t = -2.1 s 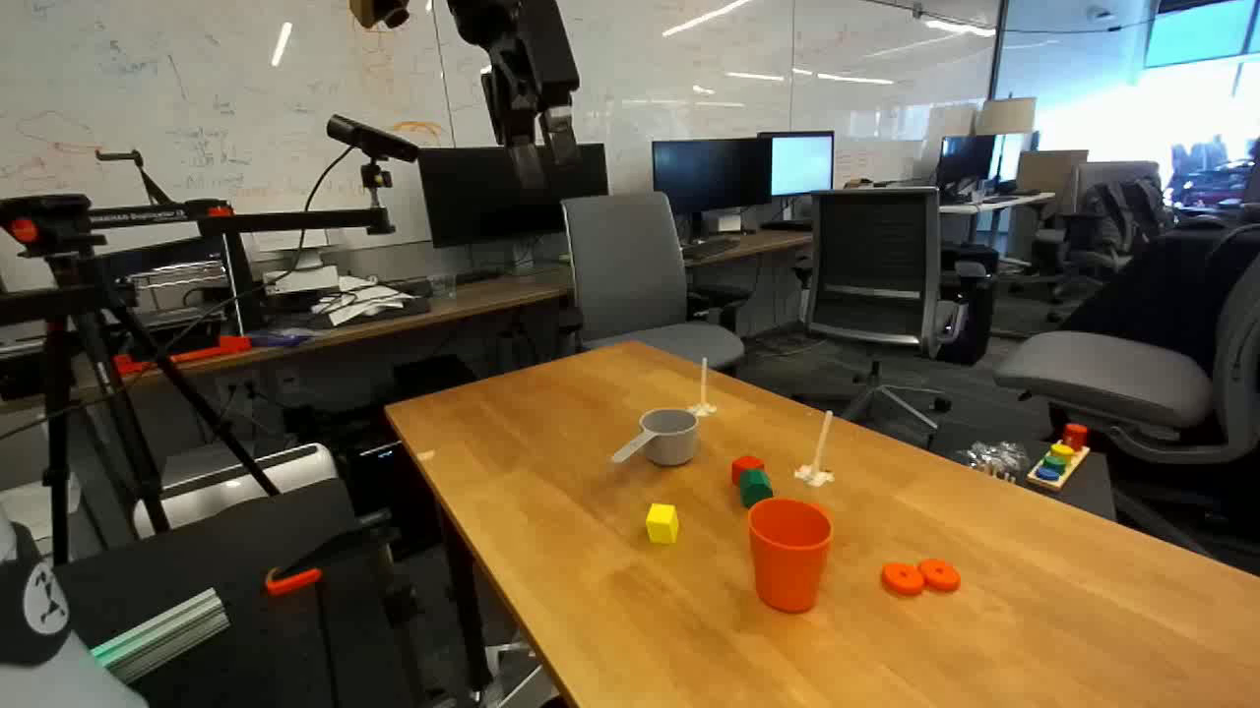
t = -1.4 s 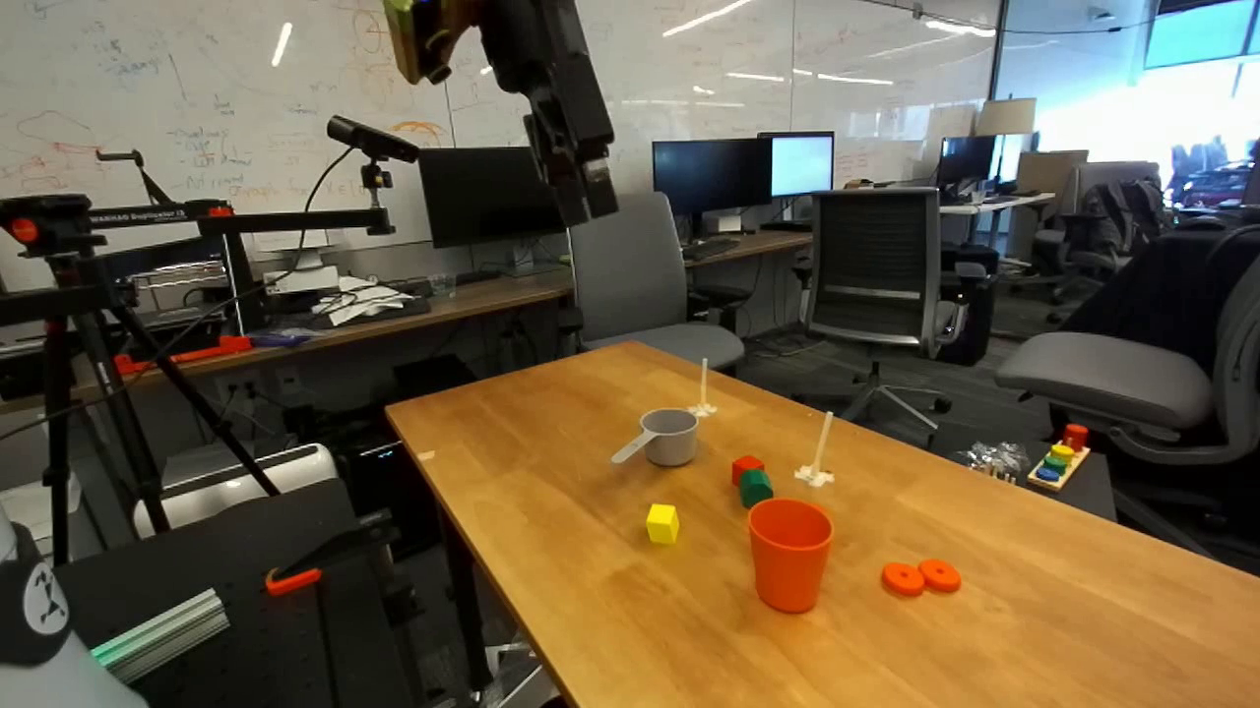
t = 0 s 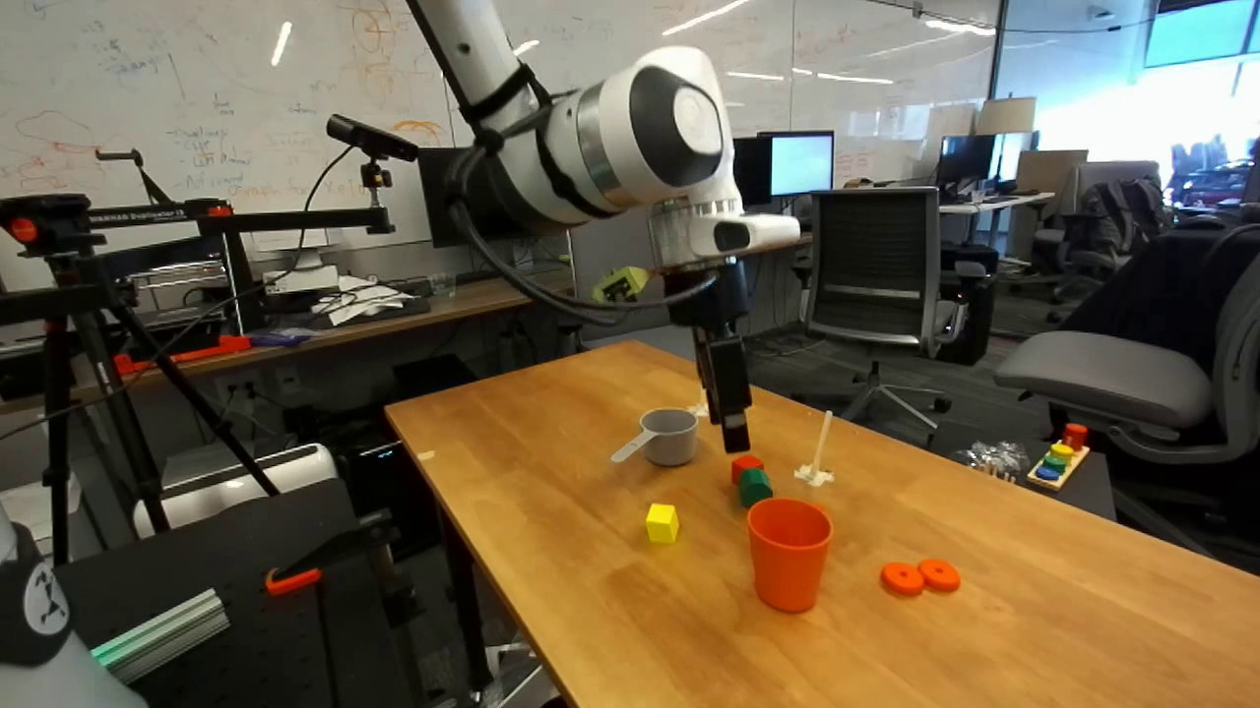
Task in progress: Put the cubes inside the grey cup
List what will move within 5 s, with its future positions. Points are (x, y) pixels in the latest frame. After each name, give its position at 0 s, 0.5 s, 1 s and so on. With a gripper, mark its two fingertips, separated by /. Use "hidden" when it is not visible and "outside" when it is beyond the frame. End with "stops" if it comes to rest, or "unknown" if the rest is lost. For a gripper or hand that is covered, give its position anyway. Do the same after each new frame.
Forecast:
green block: (754, 488) (754, 490) (754, 490) (755, 491) (738, 484) (725, 482) (739, 490) (742, 490) (742, 490) (738, 480) (733, 467)
gripper: (741, 448)/(723, 422) (750, 484)/(736, 457) (768, 482)/(755, 456) (757, 478)/(747, 450) (738, 473)/(731, 445) (721, 485)/(716, 456) (718, 471)/(713, 445) (715, 463)/(711, 439) (753, 508)/(753, 484) (728, 503)/(737, 480) (729, 487)/(738, 464)

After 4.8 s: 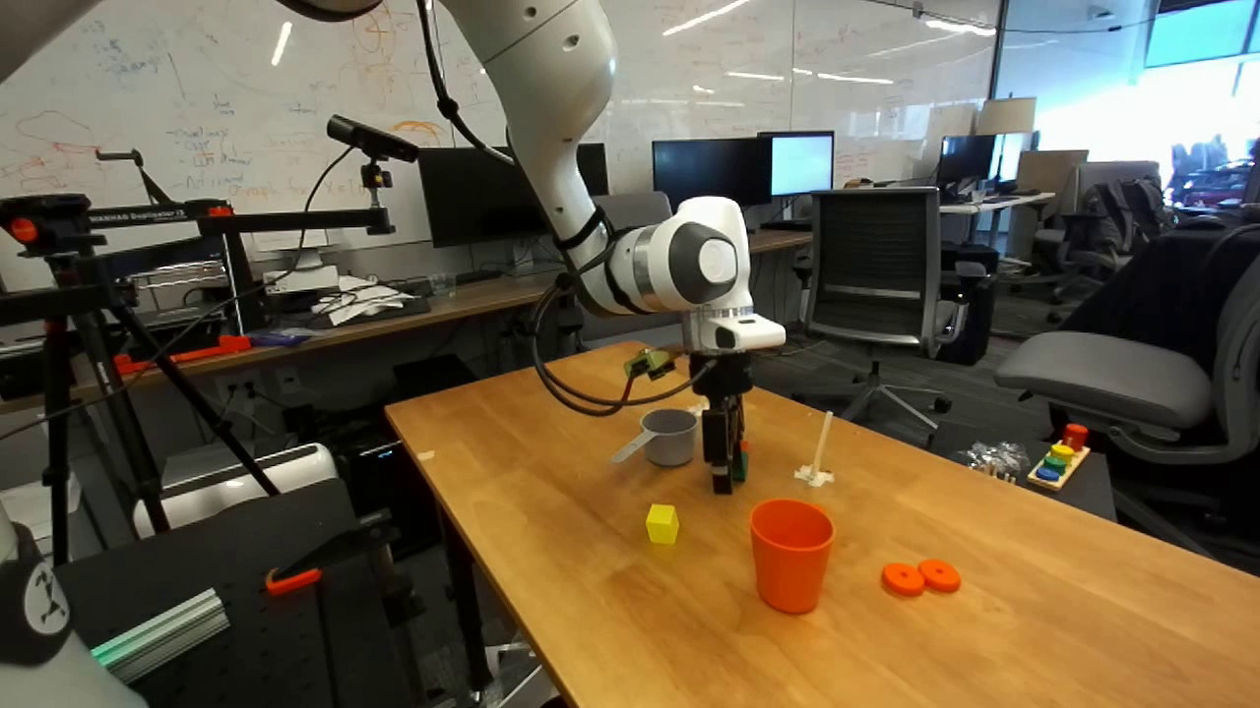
red cube: (734, 452) (736, 451) (738, 449) (738, 448) (738, 448) (738, 448) (738, 448) (738, 451) (738, 455) (741, 426) (732, 368)
green block: (732, 468) (733, 466) (734, 463) (734, 462) (734, 462) (734, 462) (734, 462) (736, 466) (738, 468) (741, 437) (732, 376)
gripper: (725, 492)/(734, 469) (728, 478)/(737, 456) (722, 424)/(729, 405) (734, 428)/(737, 410) (745, 442)/(746, 422) (742, 445)/(743, 425) (732, 451)/(736, 431) (738, 470)/(742, 448) (739, 477)/(743, 458) (742, 460)/(744, 443) (737, 379)/(738, 363)

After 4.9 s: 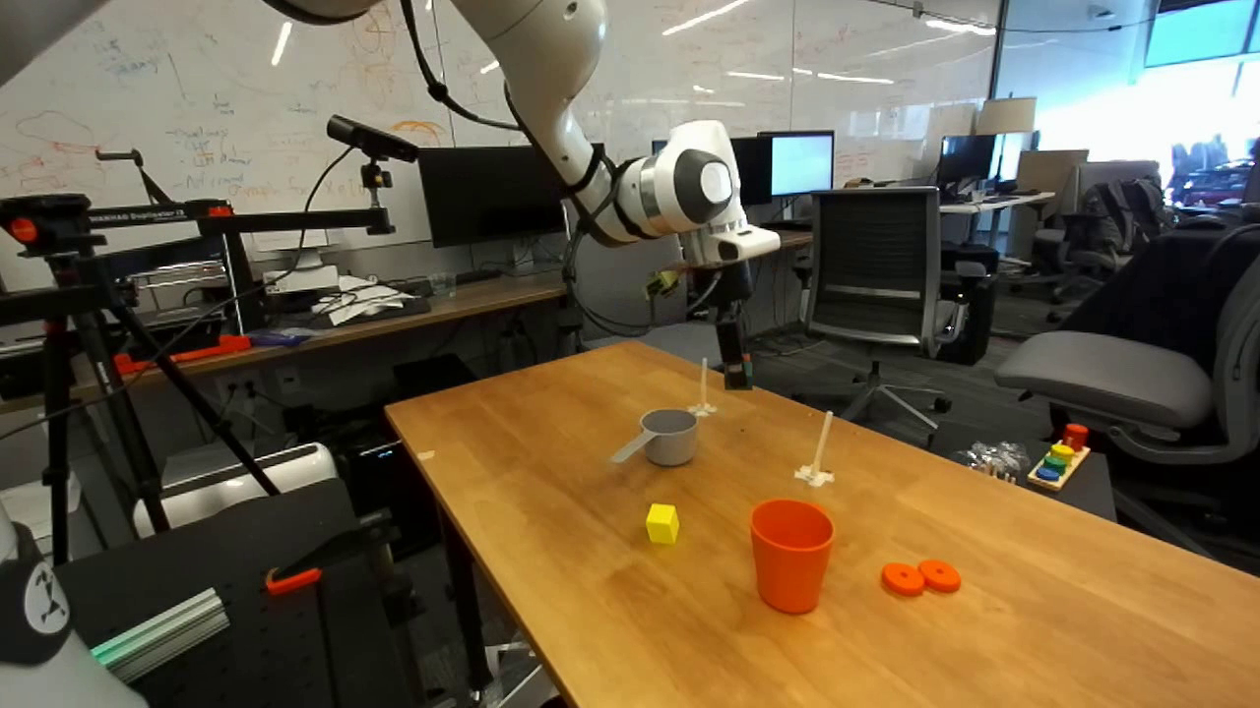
red cube: (736, 366) (705, 381) (674, 395) (665, 413) (670, 433) stops
green block: (736, 374) (703, 389) (669, 405) (630, 456) (586, 531) (549, 568) (565, 558) (576, 551) (579, 549) (584, 546) (590, 542)
gripper: (742, 387)/(743, 371) (681, 381)/(686, 365) (656, 408)/(663, 391) (659, 415)/(667, 395) (666, 400)/(673, 380) (657, 431)/(665, 411) (623, 488)/(635, 469) (586, 512)/(604, 494) (554, 534)/(577, 517) (550, 554)/(573, 534) (556, 561)/(574, 540)

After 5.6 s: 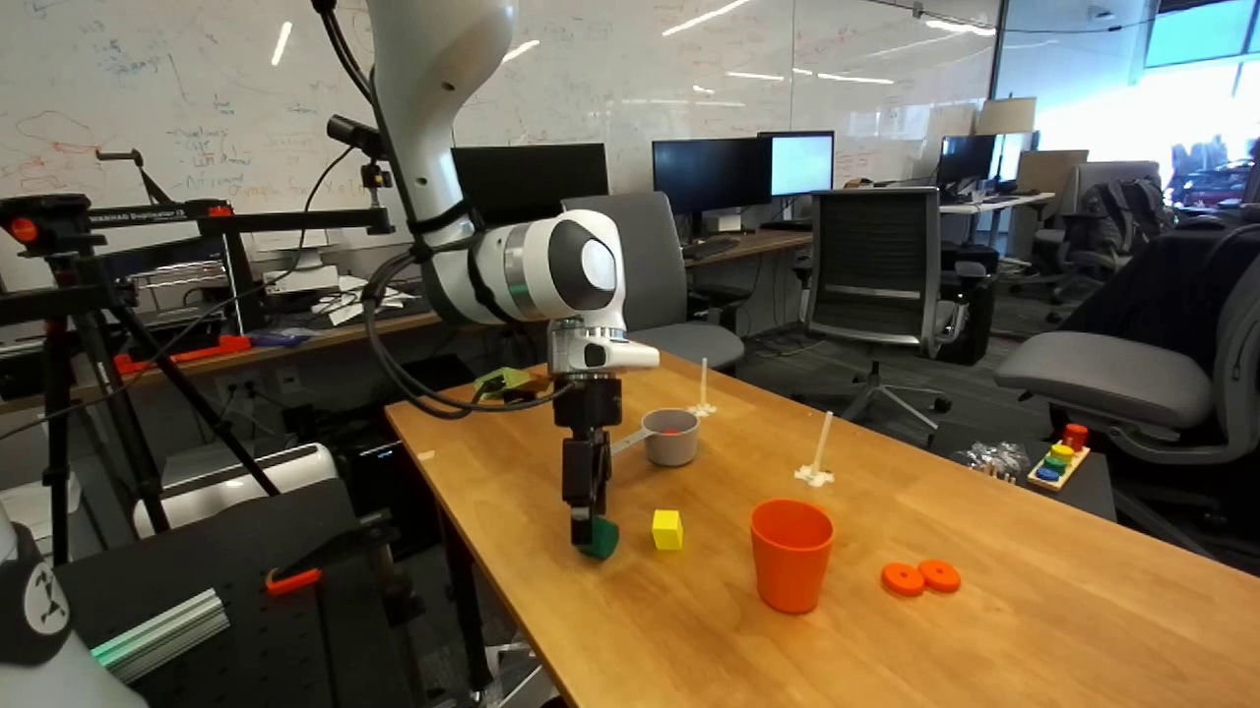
green block: (596, 537) (599, 545) (602, 547) (602, 547) (602, 547) (602, 547) (602, 547) (602, 547) (602, 547) (611, 529) (626, 498)
gripper: (584, 543)/(596, 523) (642, 481)/(649, 464) (632, 488)/(641, 470) (606, 514)/(620, 493) (594, 516)/(615, 492) (605, 512)/(631, 484) (575, 512)/(610, 483) (544, 522)/(585, 495) (534, 554)/(583, 524) (570, 555)/(618, 522) (588, 566)/(615, 546)

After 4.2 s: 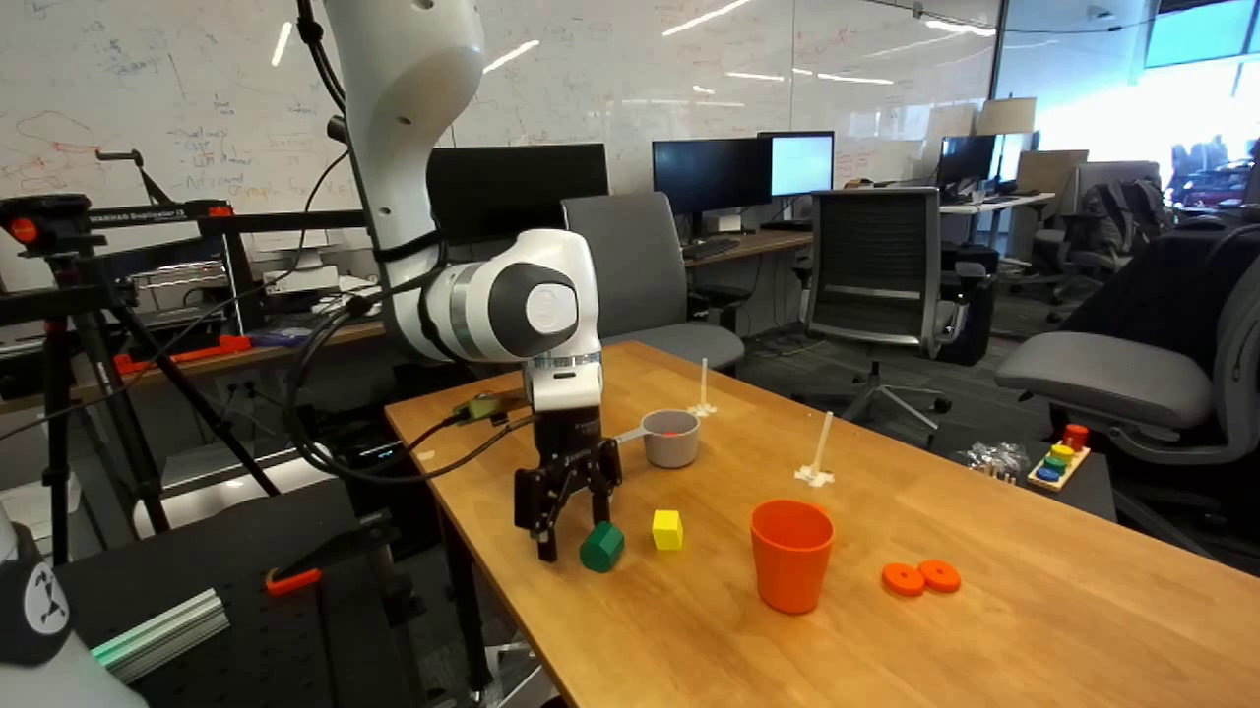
green block: (602, 547) (617, 517) (632, 486) (647, 452) (665, 388) (683, 386) (684, 406) (677, 423) (677, 423) hidden (679, 423)
gripper: (550, 557)/(598, 525) (577, 559)/(620, 528) (596, 562)/(618, 545) (642, 466)/(659, 449) (663, 392)/(675, 375) (685, 401)/(696, 386) (684, 410)/(698, 390) (680, 401)/(706, 368) (676, 443)/(712, 411) (633, 500)/(677, 470) (603, 533)/(636, 504)

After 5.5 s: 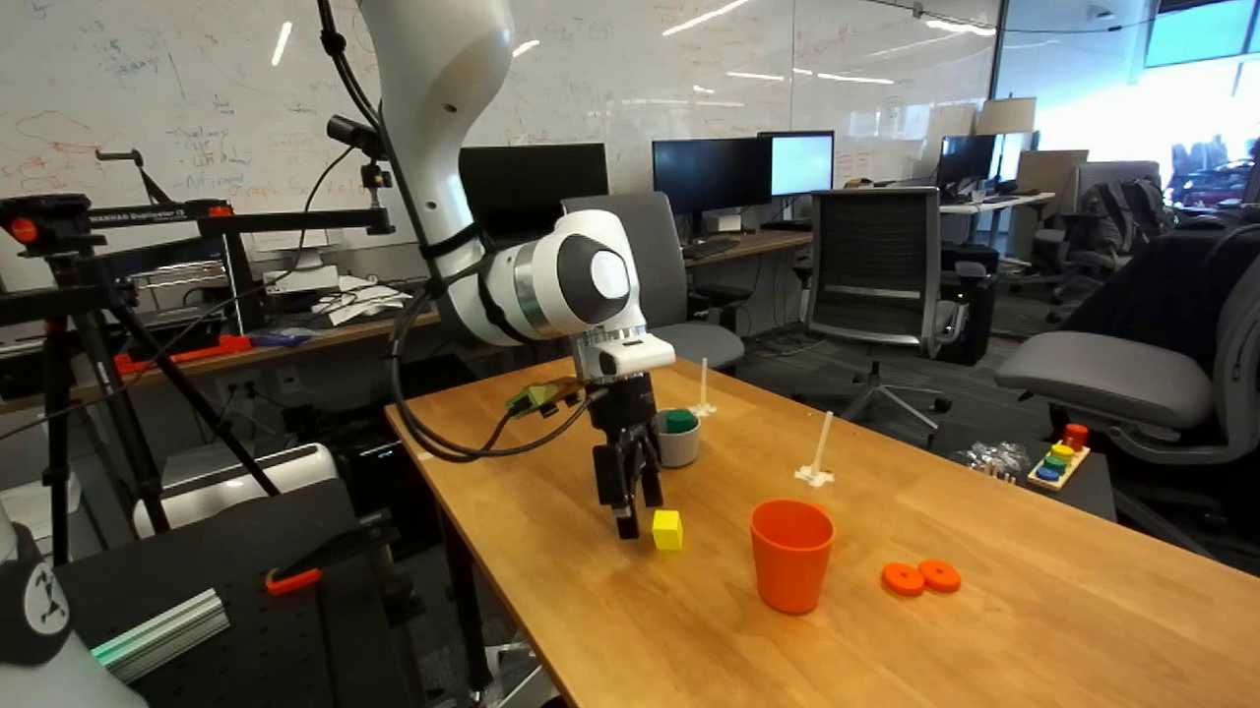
yellow cube: (667, 529) (670, 528) (681, 508) (692, 468) (673, 420) (655, 406) (661, 410) (665, 412) (670, 414) stops
gripper: (631, 535)/(653, 505) (661, 545)/(676, 518) (677, 545)/(685, 530) (697, 488)/(705, 473) (669, 440)/(677, 427) (656, 420)/(664, 407) (661, 435)/(669, 421) (667, 428)/(674, 415) (667, 425)/(677, 406) (666, 420)/(680, 395) (654, 368)/(667, 346)

